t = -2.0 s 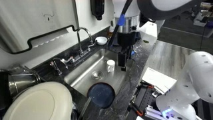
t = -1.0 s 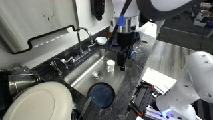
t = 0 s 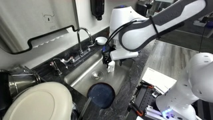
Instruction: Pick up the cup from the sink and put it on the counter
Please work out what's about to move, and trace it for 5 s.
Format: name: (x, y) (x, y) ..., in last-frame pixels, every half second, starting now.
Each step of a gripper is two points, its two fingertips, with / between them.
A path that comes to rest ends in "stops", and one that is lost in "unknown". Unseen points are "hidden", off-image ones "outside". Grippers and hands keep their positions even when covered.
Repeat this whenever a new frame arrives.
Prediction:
gripper: (119, 64)/(107, 67) (116, 68)/(104, 66) (114, 69)/(103, 67) (114, 67)/(104, 64) (113, 68)/(103, 66) (110, 68)/(101, 66) (110, 67)/(101, 66) (111, 69)/(103, 67) (109, 69)/(106, 69) (109, 69)/(107, 69) (109, 68)/(107, 67)

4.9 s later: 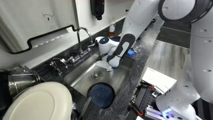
white mug: (111, 65) (110, 64) (110, 64) hidden hidden (99, 67) (96, 70) (96, 73) (94, 77) (93, 81) (90, 86)
gripper: (109, 68)/(107, 68) (109, 67)/(107, 67) (109, 67)/(107, 66) (107, 70)/(105, 70) (105, 72)/(103, 72) (103, 72)/(101, 72) (103, 75)/(101, 76) (102, 76)/(101, 78) (102, 76)/(101, 78) (100, 81)/(99, 83) (99, 86)/(98, 89)

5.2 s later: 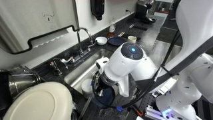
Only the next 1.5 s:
white mug: (89, 88) (82, 95) (82, 100) (80, 99)
gripper: (97, 89)/(96, 91) (92, 94)/(92, 97) (91, 98)/(91, 103) (86, 93)/(87, 107)

